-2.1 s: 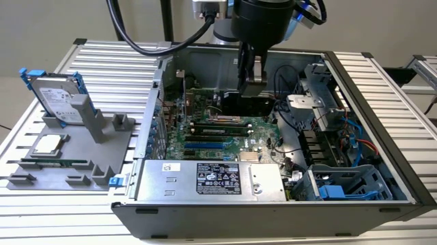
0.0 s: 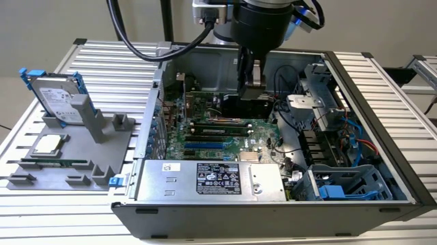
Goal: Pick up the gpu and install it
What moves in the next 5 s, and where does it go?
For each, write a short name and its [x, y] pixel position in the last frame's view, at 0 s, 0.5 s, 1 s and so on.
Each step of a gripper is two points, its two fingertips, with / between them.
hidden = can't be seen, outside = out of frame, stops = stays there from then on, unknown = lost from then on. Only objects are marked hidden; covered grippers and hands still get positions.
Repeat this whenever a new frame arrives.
graphics card with black cooler: [228, 104] [228, 105] [227, 105] [227, 106] [227, 107] [227, 107] [227, 108] [226, 110] stops
gripper: [244, 101]/[244, 101] [244, 102]/[244, 102] [244, 102]/[244, 102] [243, 103]/[243, 103] [243, 104]/[243, 104] [243, 104]/[243, 104] [243, 105]/[243, 105] [242, 107]/[242, 107] stops

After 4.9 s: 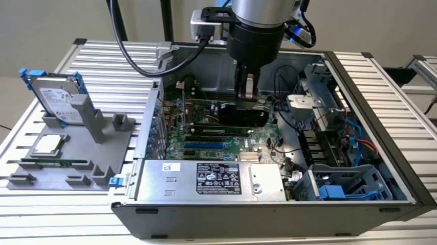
graphics card with black cooler: [224, 112] [224, 112] [224, 112] [224, 113] [224, 113] [224, 114] [224, 114] [222, 117] [220, 120] [218, 122] [218, 123]
gripper: [240, 110]/[240, 110] [240, 110]/[240, 110] [240, 110]/[240, 110] [240, 110]/[240, 110] [240, 110]/[240, 110] [240, 110]/[240, 110] [240, 112]/[240, 112] [239, 114]/[239, 114] [236, 118]/[236, 118] [234, 120]/[234, 120] [234, 120]/[234, 120]

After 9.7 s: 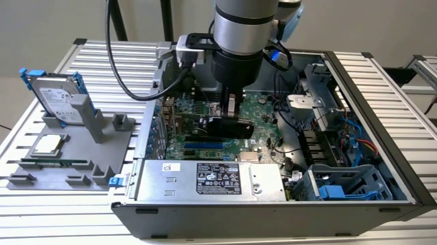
graphics card with black cooler: [212, 126] [211, 127] [209, 128] [207, 130] [205, 131] [204, 132] stops
gripper: [227, 123]/[227, 123] [226, 124]/[226, 124] [223, 125]/[223, 125] [219, 127]/[219, 127] [217, 128]/[217, 128] [216, 130]/[216, 130] stops

